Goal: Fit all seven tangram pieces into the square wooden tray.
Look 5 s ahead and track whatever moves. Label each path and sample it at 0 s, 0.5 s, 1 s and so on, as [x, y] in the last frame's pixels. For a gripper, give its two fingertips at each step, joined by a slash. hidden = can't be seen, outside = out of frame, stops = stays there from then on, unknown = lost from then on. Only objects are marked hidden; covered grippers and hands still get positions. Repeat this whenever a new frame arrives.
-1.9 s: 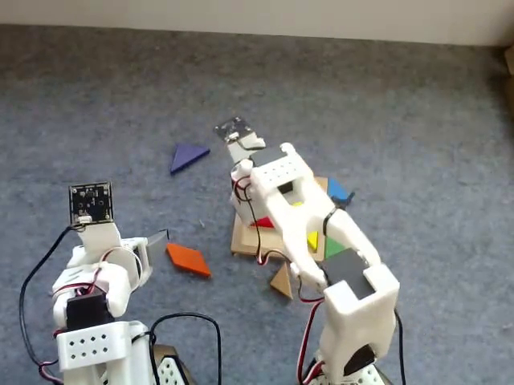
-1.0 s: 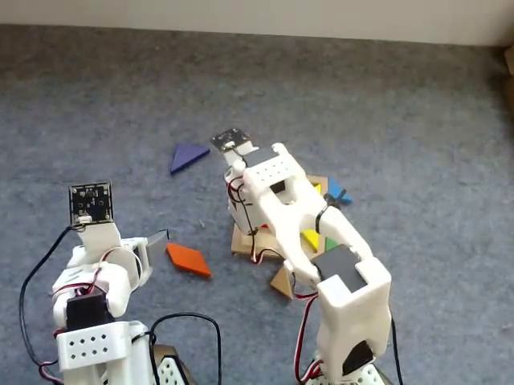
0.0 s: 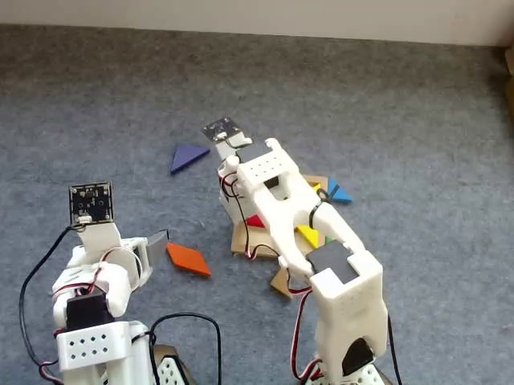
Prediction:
large red triangle: [266, 216] [269, 226] [273, 236] [276, 240] [278, 243] [277, 257] [294, 308] [294, 316] [297, 320] [304, 325] [313, 329]
large yellow triangle: [304, 217] [304, 219] [304, 222] [304, 225] [305, 227] [302, 230] hidden [302, 230] stops
square wooden tray: [280, 215] [281, 216] [281, 217] [282, 220] [284, 223] [279, 230] stops
right gripper: [245, 217]/[265, 205] [247, 225]/[266, 214] [249, 234]/[268, 222] [252, 237]/[270, 225] [255, 237]/[273, 226] [257, 236]/[275, 225] [278, 268]/[294, 257] [291, 307]/[306, 295] [288, 332]/[301, 319] [286, 334]/[299, 322] [293, 327]/[306, 315]

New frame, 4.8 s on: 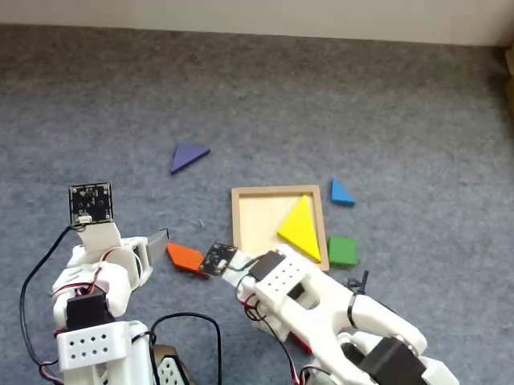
large red triangle: [308, 329] [321, 330] [326, 330] [326, 330] [326, 330] [331, 330] [399, 342] [421, 347] [431, 349] [434, 351] [435, 351]
right gripper: [285, 336]/[297, 323] [306, 314]/[320, 303] [369, 292]/[385, 284] [320, 288]/[337, 279] [298, 327]/[312, 316] [305, 337]/[320, 326] [369, 325]/[385, 318] [405, 326]/[422, 321] [421, 321]/[443, 321] [423, 328]/[449, 332] [425, 337]/[450, 340]

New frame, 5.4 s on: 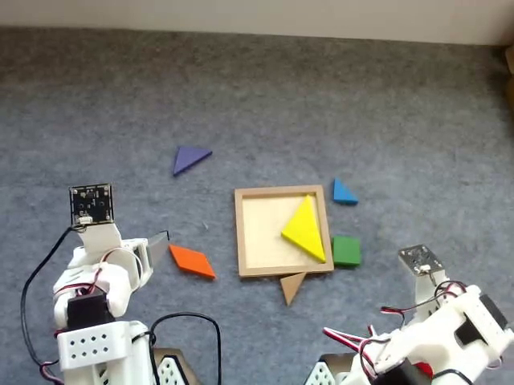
large red triangle: [428, 350] [430, 345] [435, 328] [438, 314] hidden hidden [339, 230] [325, 218] [313, 207] [285, 207] [274, 211]
right gripper: [418, 345]/[443, 345] [422, 339]/[444, 339] [423, 321]/[445, 320] [407, 285]/[428, 279] [362, 247]/[380, 233] [321, 237]/[333, 218] [328, 235]/[343, 218] [322, 230]/[339, 214] [307, 218]/[326, 205] [279, 222]/[296, 205] [269, 229]/[284, 212]

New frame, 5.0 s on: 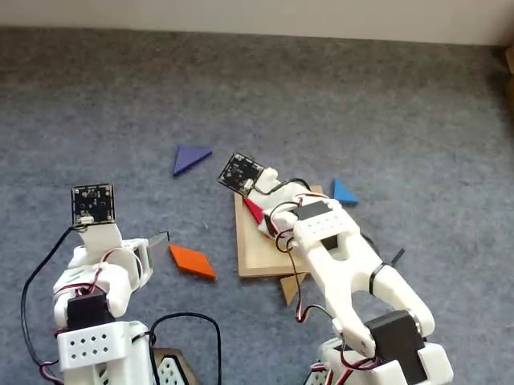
large red triangle: [274, 211] [277, 206] [279, 204] [280, 202] [282, 200] stops
large yellow triangle: [301, 231] [303, 230] [305, 227] [307, 225] [308, 223] hidden [311, 219] stops
right gripper: [269, 229]/[284, 212] [270, 222]/[285, 205] [274, 226]/[292, 208] [279, 231]/[298, 211] [285, 231]/[306, 211] [298, 222]/[321, 207] [315, 211]/[340, 201] [328, 197]/[353, 190] [333, 197]/[357, 189] [334, 205]/[359, 196] [335, 205]/[359, 195]

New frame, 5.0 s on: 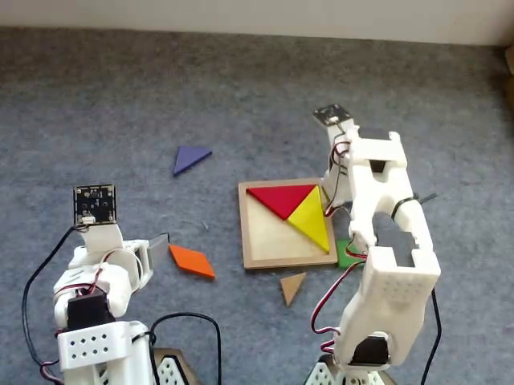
small blue triangle: hidden hidden [346, 198] [341, 197] [342, 197] [347, 197] [345, 195] [346, 194] [342, 193] [331, 198] [310, 210]
right gripper: [335, 205]/[359, 195] [335, 205]/[359, 195] [334, 202]/[357, 193] [327, 194]/[350, 186] [328, 193]/[352, 186] [333, 195]/[356, 188] [332, 188]/[353, 187] [334, 188]/[354, 187] [329, 186]/[350, 185] [318, 192]/[339, 189] [297, 208]/[317, 201]

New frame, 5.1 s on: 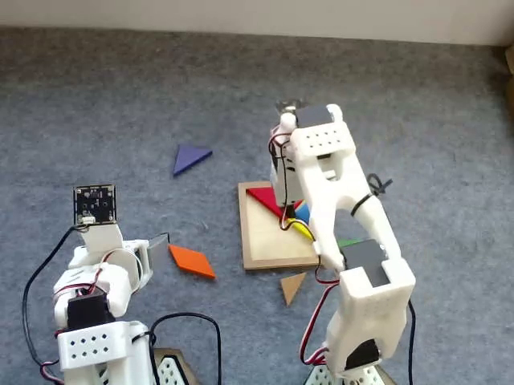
small blue triangle: [305, 213] [306, 219] [307, 232] [302, 240] [295, 239] [291, 243] [289, 245] [289, 246] [302, 250] [313, 254] [315, 254]
left gripper: [168, 237]/[165, 241] [168, 237]/[165, 241] [168, 237]/[165, 241] [169, 239]/[165, 243] [169, 239]/[165, 244] [169, 239]/[165, 244] [169, 239]/[165, 244] [169, 239]/[165, 244] [169, 239]/[165, 244] [169, 238]/[165, 242] [196, 237]/[192, 242]
right gripper: [292, 212]/[313, 204] [294, 216]/[315, 211] [295, 225]/[316, 226] [293, 230]/[311, 238] [288, 231]/[304, 242] [286, 231]/[304, 246] [284, 228]/[308, 241] [276, 237]/[302, 242] [286, 246]/[311, 248] [318, 246]/[342, 250] [352, 262]/[374, 271]

